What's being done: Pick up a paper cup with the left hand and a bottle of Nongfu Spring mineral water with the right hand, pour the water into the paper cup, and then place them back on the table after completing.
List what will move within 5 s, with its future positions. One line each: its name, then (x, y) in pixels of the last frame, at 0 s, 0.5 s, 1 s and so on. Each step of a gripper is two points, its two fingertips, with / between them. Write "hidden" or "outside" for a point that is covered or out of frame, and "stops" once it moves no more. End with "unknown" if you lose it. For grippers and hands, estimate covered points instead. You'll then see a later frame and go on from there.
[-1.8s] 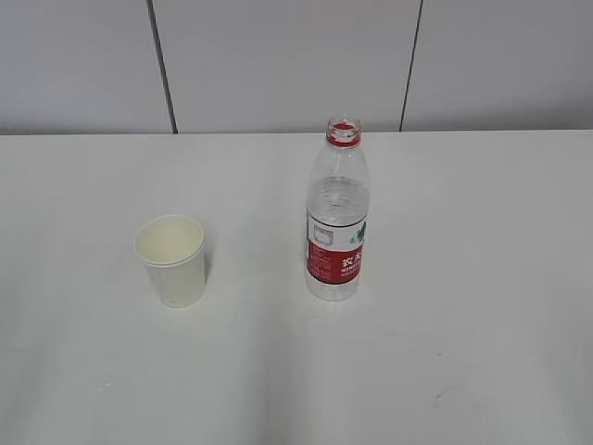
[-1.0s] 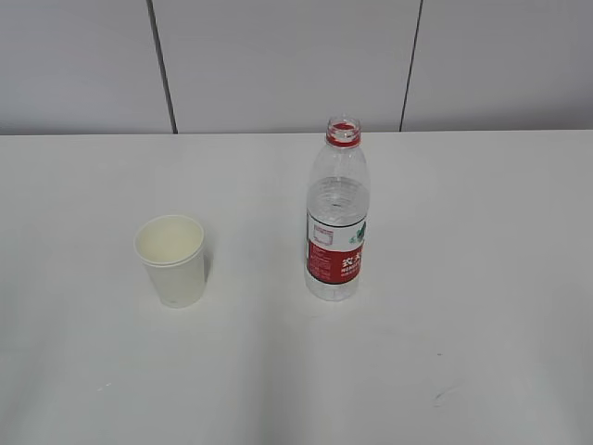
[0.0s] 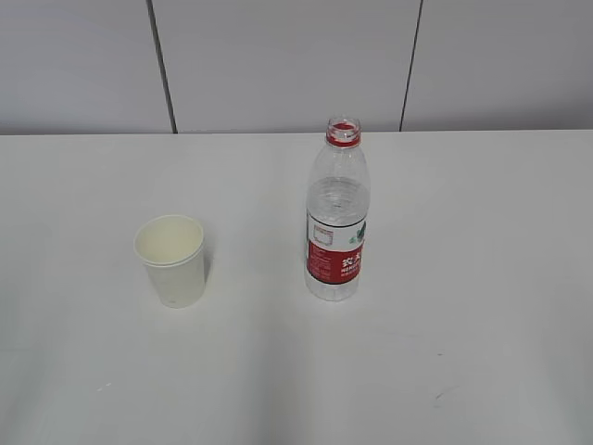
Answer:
robot's left gripper: outside outside outside outside outside outside/(14, 180) (50, 227)/(92, 236) (109, 264)/(144, 277) (141, 310)/(171, 327) (161, 274)/(190, 290) (173, 273)/(201, 288)
robot's right gripper: outside outside outside outside outside (534, 183)/(580, 160) (457, 244)/(486, 219) (438, 262)/(462, 236) (435, 260)/(459, 234) (434, 260)/(458, 234) (429, 258)/(452, 232)

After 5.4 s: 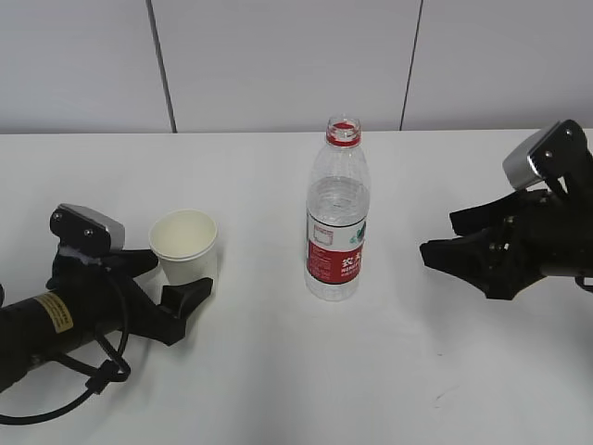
robot's left gripper: (168, 264)/(203, 283) (175, 259)/(211, 279) (179, 248)/(212, 266) (184, 250)/(209, 264) stops
robot's right gripper: (429, 258)/(452, 232) (429, 258)/(452, 232) (429, 258)/(452, 232) (429, 258)/(452, 232) (429, 258)/(452, 232) (429, 258)/(452, 232) (429, 258)/(452, 232) (429, 258)/(452, 231) (431, 259)/(455, 232) (434, 263)/(456, 235) (471, 259)/(500, 236)

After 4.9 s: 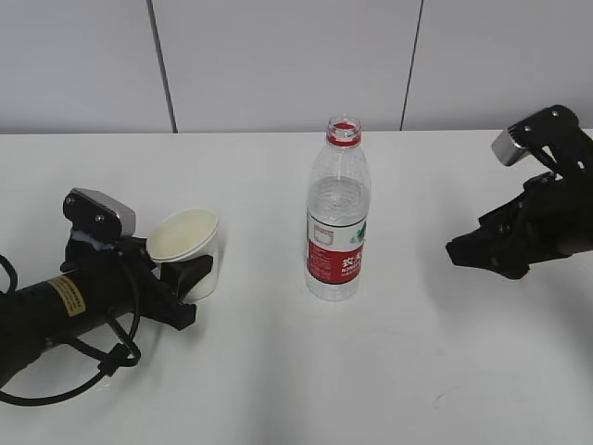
robot's right gripper: (459, 257)/(486, 235) (457, 233)/(494, 208) (421, 248)/(457, 225) (397, 243)/(432, 220) (387, 243)/(424, 216) (385, 243)/(425, 215) (385, 243)/(425, 214) (366, 272)/(405, 239) (350, 280)/(389, 253) (330, 259)/(367, 232) (312, 250)/(346, 221)

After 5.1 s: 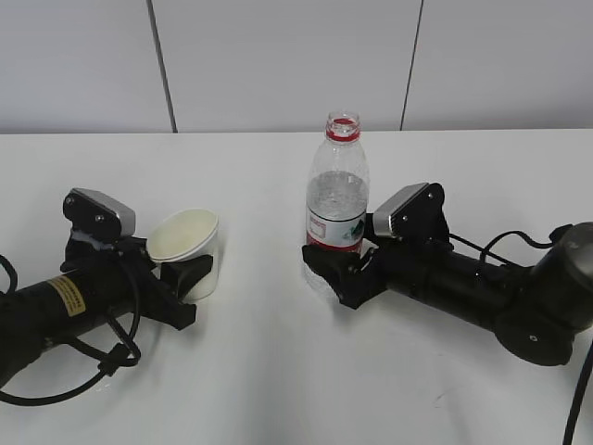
white paper cup: (185, 253) (195, 249) (207, 252) (221, 261) (233, 269) (235, 273) stops
clear water bottle with red label: (335, 210) (335, 210) (334, 201) (333, 183) (331, 169) (327, 171) (323, 172) (317, 167) (310, 153) (305, 148) (302, 146)
robot's left gripper: (188, 252)/(207, 263) (198, 258)/(217, 271) (214, 237)/(231, 253) (219, 255)/(235, 272) (239, 264)/(251, 286) (244, 267)/(255, 290) stops
robot's right gripper: (310, 251)/(343, 222) (312, 247)/(337, 225) (317, 238)/(341, 209) (330, 213)/(353, 179) (332, 189)/(352, 153) (336, 185)/(351, 147) (337, 177)/(349, 139) (331, 173)/(340, 134) (325, 150)/(333, 112) (321, 140)/(327, 102) (321, 136)/(326, 98)

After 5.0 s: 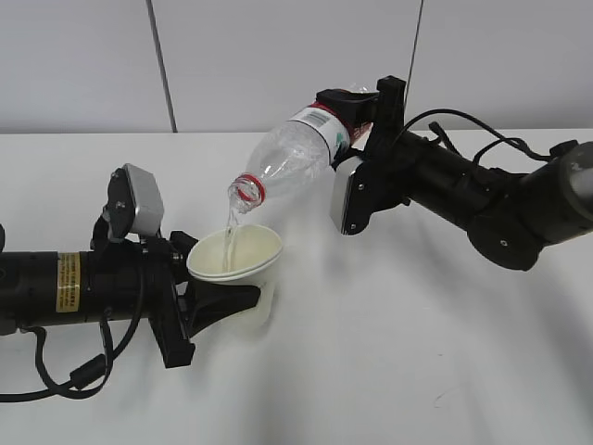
white paper cup: (237, 276) (237, 277) (237, 278) (234, 272) (231, 262) (228, 252) (223, 248) (217, 250) (211, 251) stops
clear water bottle with red label: (302, 146) (301, 148) (301, 148) (306, 140) (315, 129) (324, 117) (329, 121) (330, 136) (331, 152) (330, 164) (329, 174)
robot's left gripper: (243, 269)/(253, 292) (243, 270)/(253, 292) (242, 270)/(252, 293) (242, 270)/(252, 293) (242, 262)/(253, 284) (238, 244)/(251, 264) (220, 228)/(236, 246) (213, 239)/(230, 255) (210, 249)/(228, 264) (205, 254)/(232, 278) (166, 261)/(196, 283)
robot's right gripper: (321, 136)/(326, 98) (321, 135)/(325, 98) (321, 134)/(325, 97) (321, 134)/(325, 97) (320, 132)/(326, 94) (315, 151)/(334, 113) (307, 146)/(335, 125) (307, 177)/(333, 159) (307, 188)/(333, 170) (306, 199)/(331, 181) (306, 216)/(330, 197)

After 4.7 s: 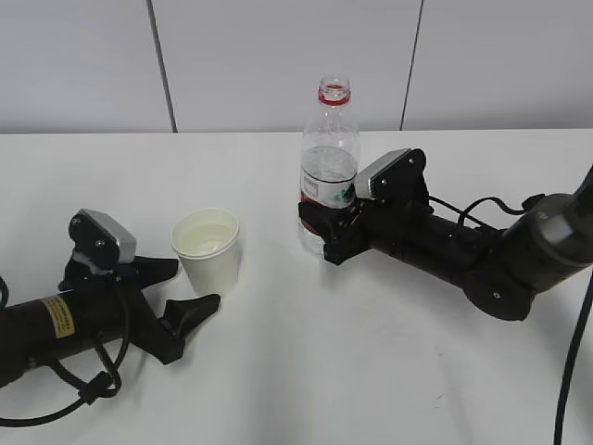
robot's left gripper: (183, 275)/(211, 298) (166, 258)/(196, 280) (156, 257)/(184, 278) (103, 242)/(136, 257) (37, 224)/(80, 233) (14, 178)/(58, 183) (2, 181)/(45, 183) outside/(7, 213) outside outside outside
robot's right gripper: (306, 208)/(331, 189) (302, 219)/(334, 193) (335, 250)/(373, 224) (395, 239)/(436, 224) (453, 196)/(497, 189) (449, 155)/(492, 150) (472, 133)/(518, 124) (510, 150)/(560, 138) (555, 132)/outside outside outside

